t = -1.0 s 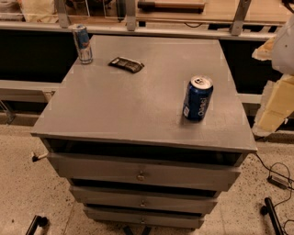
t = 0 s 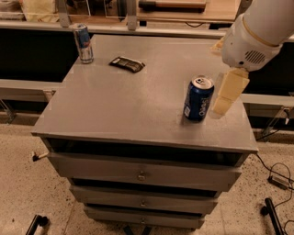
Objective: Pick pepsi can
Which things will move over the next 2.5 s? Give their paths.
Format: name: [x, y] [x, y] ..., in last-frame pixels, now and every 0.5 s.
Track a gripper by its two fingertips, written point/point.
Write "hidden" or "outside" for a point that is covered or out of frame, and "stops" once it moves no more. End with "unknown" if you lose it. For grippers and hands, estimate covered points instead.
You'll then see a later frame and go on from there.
robot gripper with yellow fingers: [215, 115]/[213, 51] [198, 117]/[196, 59] [201, 119]/[200, 61] [199, 114]/[199, 69] [198, 110]/[198, 77] [197, 107]/[198, 83]

